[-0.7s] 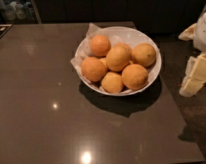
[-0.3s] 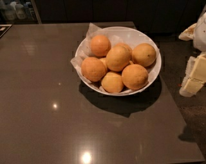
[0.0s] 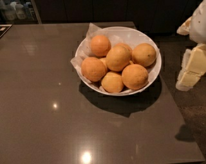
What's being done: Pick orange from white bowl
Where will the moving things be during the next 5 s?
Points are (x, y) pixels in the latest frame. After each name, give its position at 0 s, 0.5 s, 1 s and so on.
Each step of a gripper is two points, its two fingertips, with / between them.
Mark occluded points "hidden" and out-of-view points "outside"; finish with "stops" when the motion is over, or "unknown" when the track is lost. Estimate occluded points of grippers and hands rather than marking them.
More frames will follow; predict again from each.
robot gripper: (182, 88)/(178, 32) (172, 81)/(168, 25) (169, 77)/(165, 21) (153, 73)/(147, 22) (141, 71)/(136, 26) (135, 70)/(129, 31) (132, 69)/(127, 33) (129, 66)/(126, 36) (126, 67)/(124, 40) (124, 68)/(122, 43) (123, 70)/(121, 45)

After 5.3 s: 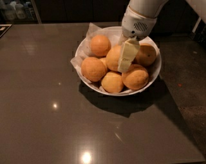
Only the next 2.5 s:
orange: (118, 58) (118, 58) (118, 58) (117, 57) (114, 55) (115, 55)
robot gripper: (122, 71)/(120, 46) (121, 68)/(120, 48) (121, 67)/(119, 48) (119, 66)/(118, 46) (117, 65)/(116, 44) (117, 66)/(116, 43)

